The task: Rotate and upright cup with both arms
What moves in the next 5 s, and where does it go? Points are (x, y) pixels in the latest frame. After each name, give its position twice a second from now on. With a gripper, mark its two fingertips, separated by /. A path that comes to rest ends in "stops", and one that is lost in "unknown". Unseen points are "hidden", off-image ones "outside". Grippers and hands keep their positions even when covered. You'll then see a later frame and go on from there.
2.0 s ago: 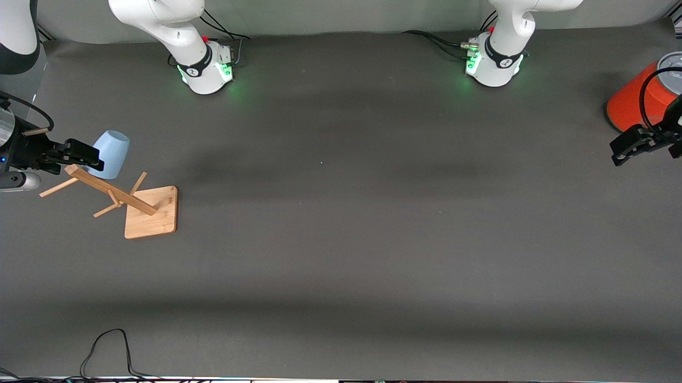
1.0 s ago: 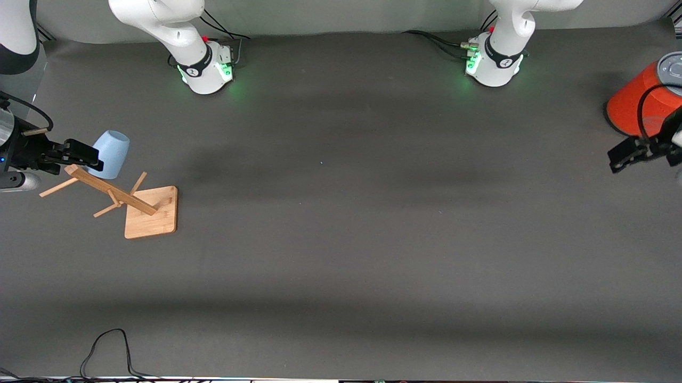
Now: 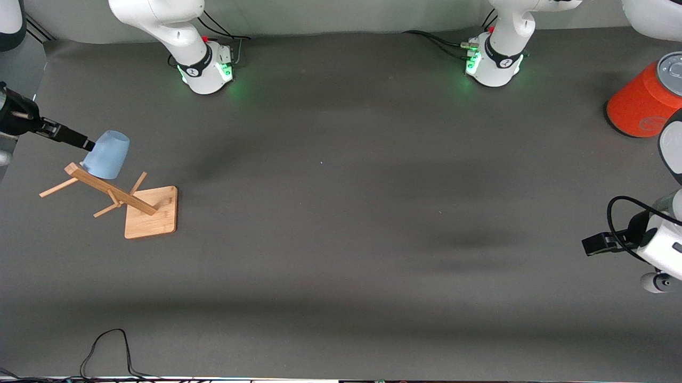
light blue cup: (108, 154) (108, 154) (108, 154) (108, 154) (109, 154) (106, 138) (136, 114) (219, 113) (297, 130) (341, 154) (353, 164)
robot's right gripper: (60, 136)/(91, 147) (72, 133)/(96, 153) (91, 144)/(113, 163) (98, 148)/(118, 166) (100, 150)/(118, 165) (99, 133)/(116, 149) (128, 108)/(145, 126) (206, 94)/(219, 116) (297, 120)/(306, 145) (347, 148)/(350, 172) (363, 163)/(362, 185)

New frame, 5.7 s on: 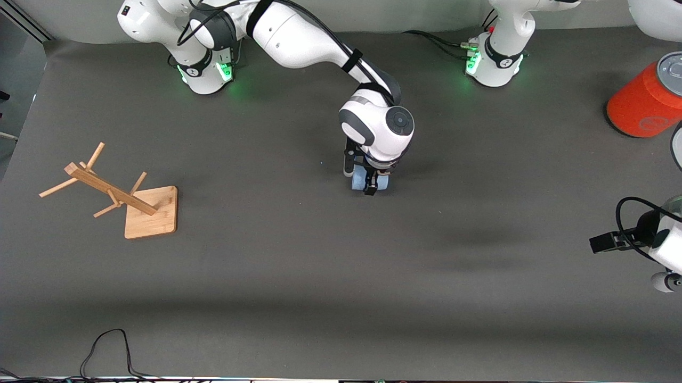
robot's left gripper: (596, 248)/(641, 243) (600, 247)/(645, 241) (604, 248)/(649, 241) (599, 249)/(643, 242) (573, 248)/(616, 241) (580, 248)/(623, 240) (578, 246)/(621, 238) (496, 215)/(539, 210) (375, 165)/(413, 160) (342, 156)/(369, 153) (340, 168)/(361, 166)
robot's right gripper: (367, 167)/(365, 190) (369, 167)/(367, 192) (359, 139)/(360, 168) (274, 131)/(288, 166) (157, 132)/(183, 161) (86, 142)/(117, 158) (51, 164)/(88, 164) (47, 167)/(85, 166) (52, 168)/(90, 166) stops

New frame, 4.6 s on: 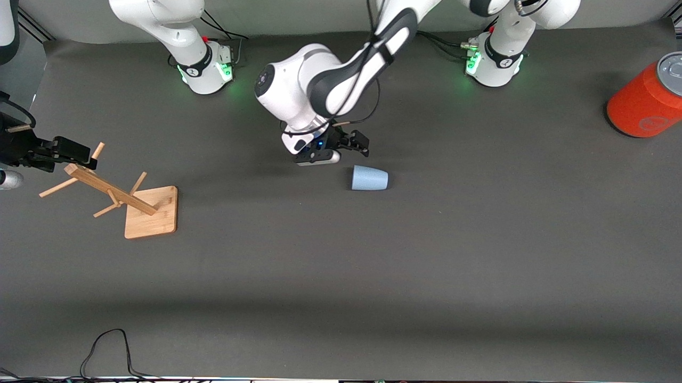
light blue cup: (370, 179) (370, 179) (370, 179) (369, 180) (371, 184) (396, 190) (453, 173) (462, 162) (399, 186) (369, 204) (361, 207)
robot's left gripper: (341, 157)/(367, 155) (341, 170)/(362, 169) (348, 174)/(366, 176) (358, 178)/(367, 179) (366, 184)/(368, 185) (402, 194)/(405, 193) (479, 165)/(483, 164) (483, 156)/(487, 156) (408, 183)/(411, 182) (375, 203)/(377, 202) (368, 207)/(373, 205)

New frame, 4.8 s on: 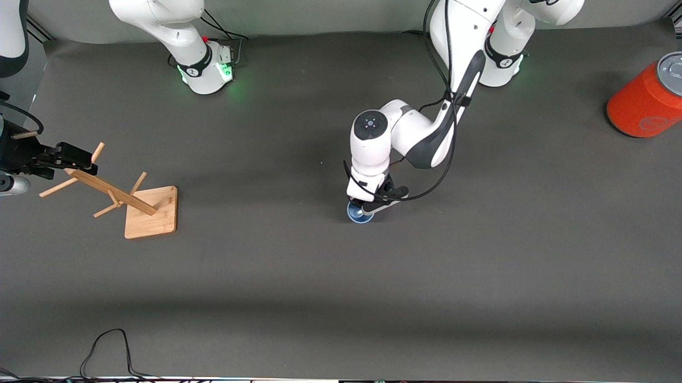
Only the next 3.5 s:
robot's left gripper: (369, 206)/(371, 205) (362, 213)/(379, 204) (385, 222)/(414, 204) (512, 190)/(552, 171) (598, 149)/(643, 136) (599, 145)/(644, 133) (580, 146)/(626, 136) (579, 150)/(625, 140)

